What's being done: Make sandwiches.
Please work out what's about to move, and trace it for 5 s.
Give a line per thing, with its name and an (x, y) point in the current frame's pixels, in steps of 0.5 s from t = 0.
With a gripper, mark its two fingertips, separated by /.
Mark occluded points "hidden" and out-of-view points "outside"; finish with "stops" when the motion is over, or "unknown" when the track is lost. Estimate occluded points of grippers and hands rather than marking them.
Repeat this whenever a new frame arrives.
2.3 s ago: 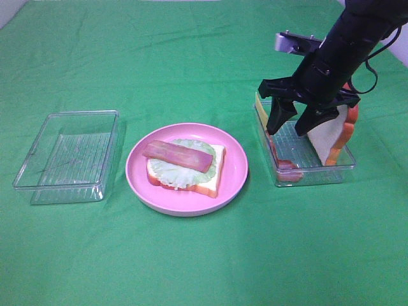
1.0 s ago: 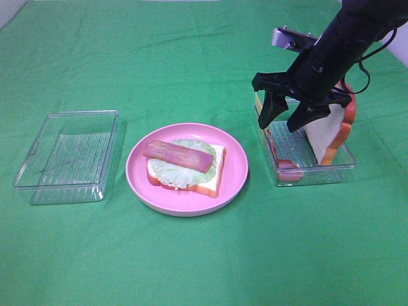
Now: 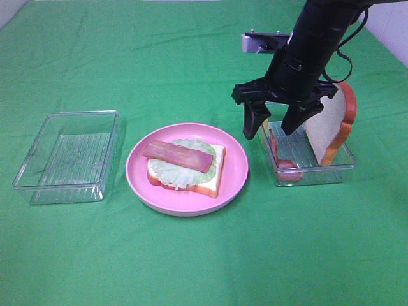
bacon strip: (280, 159) (281, 155) (283, 152) (223, 111) (152, 130) (163, 149) (171, 160) (173, 163) stops
black robot gripper: (249, 139)/(287, 135) (262, 137)/(284, 134) (276, 136)/(280, 133) (225, 96)/(229, 94) (150, 113)/(154, 112) (168, 132)/(182, 129) (175, 129)/(211, 126) (212, 105)/(259, 97) (253, 89)/(292, 82) (243, 104)/(271, 99) (250, 111)/(267, 107)

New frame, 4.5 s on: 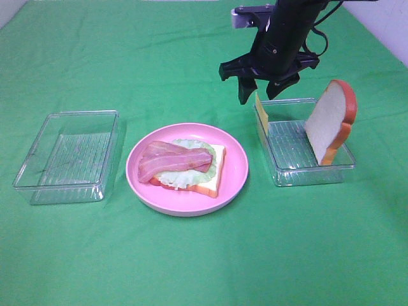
yellow cheese slice: (262, 118) (262, 118) (265, 119) (263, 94) (207, 101) (188, 126) (170, 152) (173, 166) stops
black robot gripper: (243, 104)/(271, 99) (250, 111)/(267, 107) (259, 116)/(266, 113) (262, 88)/(267, 84) (208, 91)/(214, 89) (193, 116)/(199, 113) (177, 141)/(184, 138) (181, 142)/(215, 144) (241, 85)/(284, 78) (321, 68)/(368, 66) (319, 101)/(365, 99)

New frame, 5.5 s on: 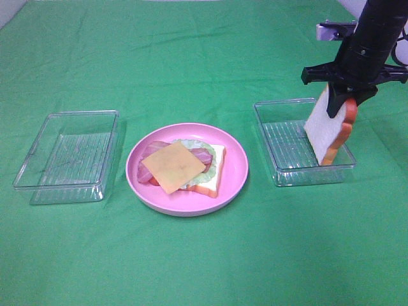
white bread slice: (331, 122) (321, 90) (239, 87) (167, 116) (167, 136) (168, 154) (173, 159) stops
black robot gripper: (331, 117)/(353, 107) (324, 85)/(346, 76) (247, 79)/(268, 84) (175, 109)/(197, 117) (167, 122)/(200, 136) (161, 134)/(203, 155) (208, 149)/(250, 152) (277, 131)/(328, 119) (354, 196)/(407, 195) outside outside

